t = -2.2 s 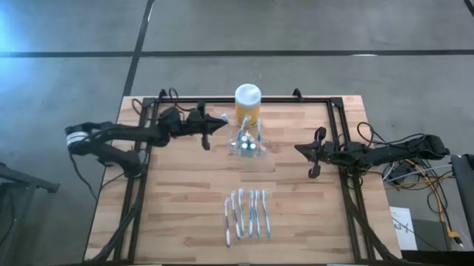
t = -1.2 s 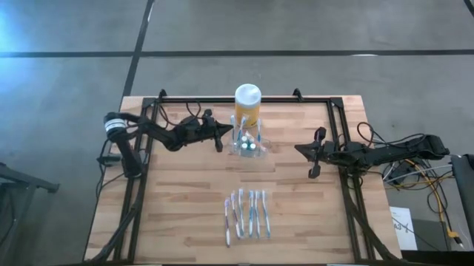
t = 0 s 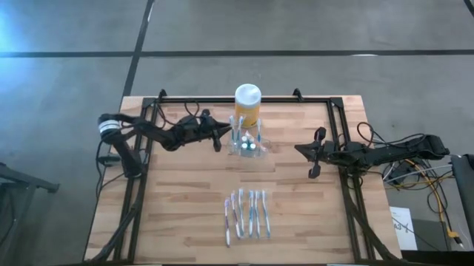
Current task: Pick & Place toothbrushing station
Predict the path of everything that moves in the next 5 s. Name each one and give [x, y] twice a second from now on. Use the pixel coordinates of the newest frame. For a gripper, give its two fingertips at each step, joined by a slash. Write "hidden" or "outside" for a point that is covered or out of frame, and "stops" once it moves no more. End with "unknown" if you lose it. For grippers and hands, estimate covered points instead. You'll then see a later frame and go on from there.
robot's left gripper: [231, 123]/[232, 126] [224, 126]/[228, 134] [207, 132]/[208, 138] [192, 141]/[192, 142] [189, 146]/[189, 146] [188, 148]/[188, 148] [188, 149]/[188, 149] stops
robot's right gripper: [294, 146]/[294, 146] [294, 146]/[294, 146] [294, 147]/[294, 147] [294, 147]/[294, 147] [294, 147]/[294, 147] [294, 147]/[294, 147] [293, 149]/[293, 149] [294, 146]/[294, 146] [292, 148]/[292, 148] [282, 146]/[282, 146] [271, 167]/[271, 167]

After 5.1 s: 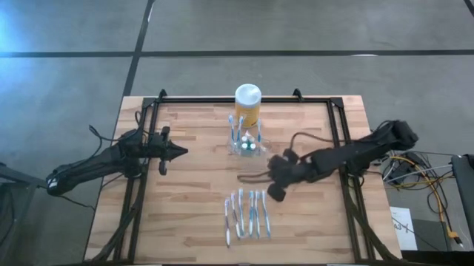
teal and white toothbrush: [266, 214] [266, 214] [266, 214] [266, 214] [266, 214] [266, 214] [269, 214] [270, 209] [273, 208] [284, 190] [299, 170]
robot's right gripper: [268, 176]/[268, 175] [259, 206]/[264, 197] [262, 213]/[270, 203] [265, 210]/[274, 201] [264, 210]/[273, 201] [263, 212]/[271, 204] [268, 210]/[275, 204] [273, 207]/[275, 205] [268, 208]/[268, 207] [284, 190]/[284, 190] [298, 169]/[298, 168]

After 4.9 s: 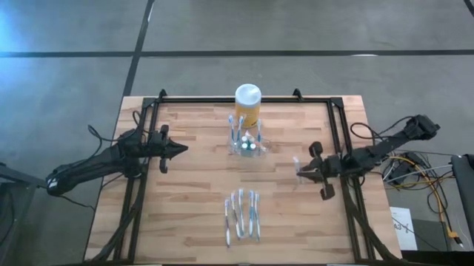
teal and white toothbrush: [298, 171] [301, 168] [301, 164] [290, 143] [261, 135] [256, 136] [256, 140] stops
robot's right gripper: [297, 173]/[297, 172] [299, 169]/[299, 168] [299, 166]/[299, 165] [288, 145]/[288, 144] [260, 134]/[260, 133] [254, 134]/[254, 134] [255, 140]/[256, 139] [255, 143]/[255, 142] [260, 144]/[262, 139] [275, 145]/[277, 139] [296, 146]/[296, 146]

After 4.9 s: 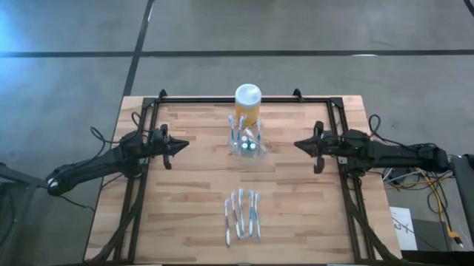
purple and white toothbrush: [227, 222] [227, 222] [227, 222] [227, 222] [227, 222] [227, 222] [227, 222] [227, 222] [226, 222] [215, 216] [214, 216]
robot's left gripper: [189, 144]/[189, 144] [189, 144]/[189, 144] [189, 144]/[189, 144] [186, 137]/[186, 137] [208, 160]/[208, 161] [220, 197]/[222, 201] [224, 207]/[230, 215] [223, 210]/[230, 218] [219, 210]/[226, 219] [209, 206]/[216, 214] [211, 209]/[219, 215]
robot's right gripper: [294, 144]/[294, 144] [302, 151]/[302, 151] [302, 151]/[302, 151] [302, 152]/[302, 152] [301, 151]/[301, 151] [301, 151]/[301, 151] [300, 152]/[300, 152] stops

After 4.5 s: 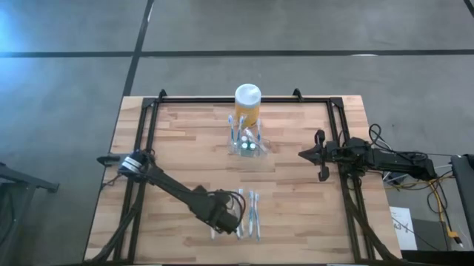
purple and white toothbrush: [215, 216] [214, 216] [213, 216] [209, 218] [208, 207] [201, 192] [193, 175] [186, 157] [189, 160] [178, 147] [204, 133]
robot's left gripper: [209, 206]/[216, 214] [211, 209]/[219, 215] [210, 211]/[216, 219] [210, 216]/[213, 220] [216, 209]/[216, 210] [193, 180]/[193, 181] [189, 175]/[189, 175] [184, 158]/[184, 158] [184, 160]/[184, 160] [181, 152]/[181, 152] [198, 135]/[198, 135]

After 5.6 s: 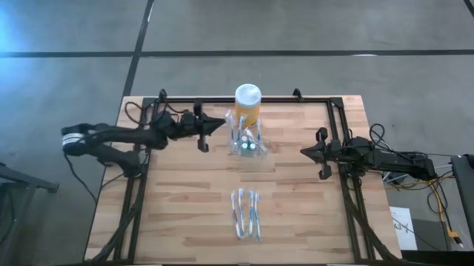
purple and white toothbrush: [230, 122] [234, 131] [236, 135] [232, 140] [234, 143] [239, 145] stops
robot's left gripper: [224, 119]/[224, 119] [232, 126]/[232, 126] [235, 131]/[235, 131] [229, 139]/[229, 139] [227, 139]/[228, 143] [199, 142]/[199, 146] [194, 149]/[194, 150] [186, 154]/[186, 154] stops
robot's right gripper: [300, 151]/[300, 151] [300, 152]/[300, 152] [299, 152]/[299, 152] [299, 152]/[299, 152] [298, 152]/[298, 152] [298, 153]/[298, 153] [296, 150]/[296, 150] [293, 153]/[293, 153] [284, 166]/[284, 166] [270, 193]/[270, 193] [256, 209]/[256, 208]

